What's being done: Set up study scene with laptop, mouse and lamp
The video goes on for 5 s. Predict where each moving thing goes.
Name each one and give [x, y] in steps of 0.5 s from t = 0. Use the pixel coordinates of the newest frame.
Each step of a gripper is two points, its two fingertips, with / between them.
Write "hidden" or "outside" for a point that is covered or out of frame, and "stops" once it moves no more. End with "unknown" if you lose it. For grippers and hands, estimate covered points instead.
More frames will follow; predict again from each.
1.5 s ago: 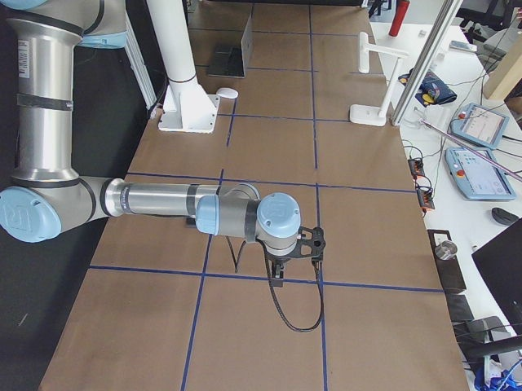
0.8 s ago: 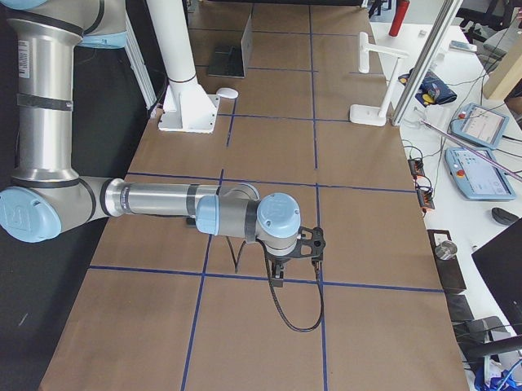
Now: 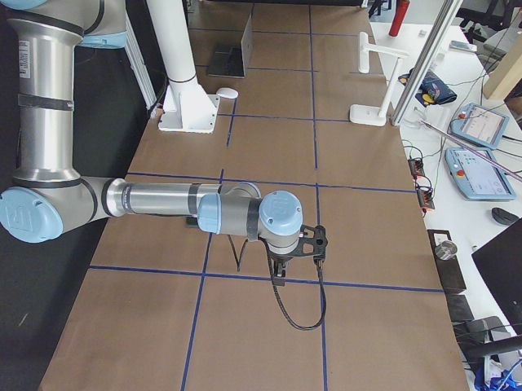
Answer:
robot's left gripper: outside outside outside outside outside outside/[266, 1] [251, 3]/[265, 8] [248, 11]/[263, 16] [244, 18]/[260, 22] [241, 21]/[256, 25] [237, 25]/[253, 28]

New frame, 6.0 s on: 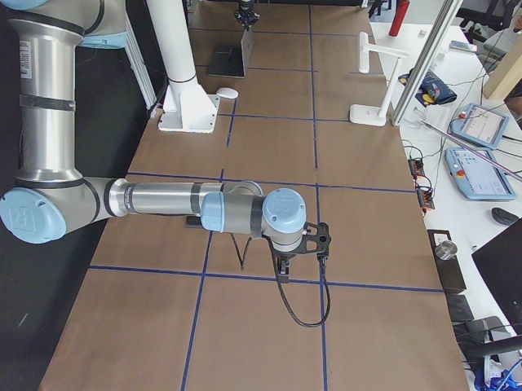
open grey laptop: [232, 54] [235, 49] [258, 54] [279, 60] [295, 71] [298, 81] [293, 92] [288, 102] [286, 104] [288, 106] [291, 107]
robot's left gripper: [245, 27]/[247, 28] [248, 21]/[249, 21] [268, 19]/[269, 19] [297, 27]/[298, 27] [315, 36]/[315, 36] [316, 49]/[317, 49] [310, 62]/[311, 62] [308, 70]/[309, 70] [307, 74]/[308, 74] [307, 76]/[308, 76] [311, 78]/[312, 78]
robot's right gripper: [286, 243]/[284, 274] [287, 241]/[286, 272] [292, 237]/[291, 267] stops

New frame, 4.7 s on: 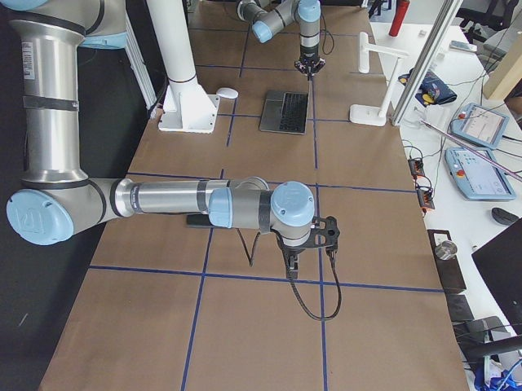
robot's left gripper: [309, 77]/[309, 77] [312, 78]/[314, 78] [312, 77]/[317, 76] [304, 73]/[323, 72] [293, 59]/[312, 60] [275, 39]/[290, 43] [268, 31]/[279, 37] [265, 34]/[274, 41] [260, 37]/[267, 46] [258, 39]/[265, 48] [257, 40]/[263, 49]
robot's right gripper: [293, 239]/[293, 270] [293, 239]/[292, 270] [293, 239]/[292, 270] [294, 240]/[293, 271] [296, 235]/[295, 265] [297, 209]/[294, 237] [282, 189]/[279, 212] [253, 189]/[250, 210] [232, 193]/[227, 213] [220, 204]/[215, 223] [215, 213]/[211, 233]

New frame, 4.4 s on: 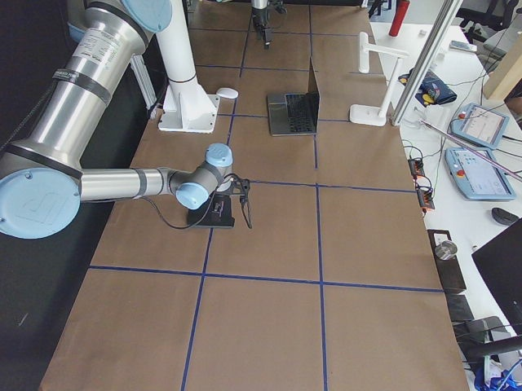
black mouse pad: [210, 213] [210, 213] [210, 213] [213, 210] [216, 206] [239, 182] [260, 163] [278, 151] [291, 148] [297, 147] [297, 154]
robot's right gripper: [222, 200]/[218, 220] [216, 211]/[212, 230] [213, 217]/[209, 235] [212, 224]/[212, 227] [216, 217]/[216, 218] [240, 190]/[240, 190] [259, 167]/[259, 168] [276, 158]/[276, 158] [292, 156]/[292, 157] [298, 154]/[298, 156] [298, 146]/[298, 159]

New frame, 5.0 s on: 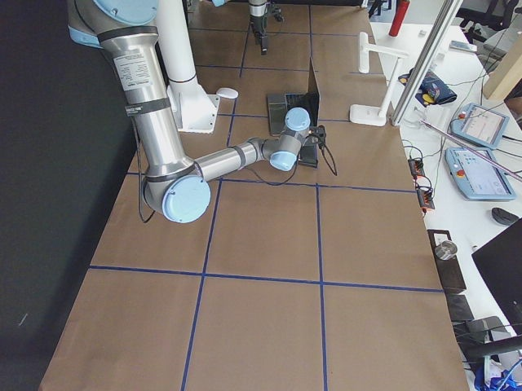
white computer mouse: [227, 93] [227, 93] [227, 93] [227, 93] [227, 93] [227, 93] [227, 93] [227, 93] [234, 91] [244, 88] [256, 99]
robot's left gripper: [256, 43]/[262, 53] [246, 53]/[247, 62] [231, 65]/[229, 75] [226, 80]/[223, 91] [227, 87]/[224, 97] [229, 87]/[226, 97] [229, 87]/[226, 97] [229, 89]/[228, 96] [231, 86]/[230, 93] [243, 81]/[242, 88] [258, 93]/[258, 101]
robot's right gripper: [298, 146]/[299, 159] [310, 142]/[308, 163] [316, 155]/[316, 175] [322, 171]/[326, 191] stops

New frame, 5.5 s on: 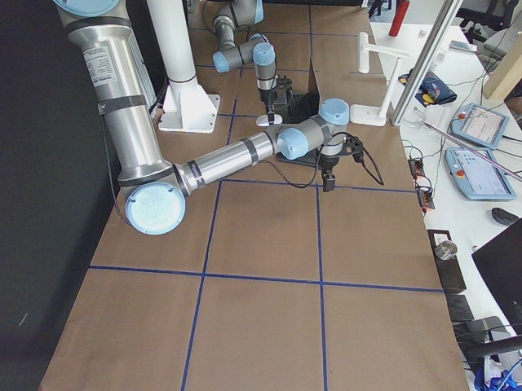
white computer mouse: [269, 120] hidden hidden hidden hidden hidden hidden hidden hidden hidden [294, 149]
robot's left gripper: [270, 115]/[272, 124] [280, 127]/[282, 136] [287, 135]/[289, 143] [293, 139]/[295, 147] [295, 140]/[298, 148] [298, 134]/[302, 145] [294, 119]/[298, 128] [281, 87]/[281, 96] [278, 53]/[276, 62] [286, 25]/[282, 34] outside/[287, 7]
robot's right gripper: [321, 170]/[326, 190] [320, 169]/[325, 189] [320, 168]/[325, 188] [320, 167]/[325, 187] [319, 164]/[324, 184] [319, 164]/[324, 184] [319, 167]/[323, 187] [318, 172]/[323, 192] [314, 197]/[321, 219] [304, 227]/[311, 253] [295, 252]/[300, 281]

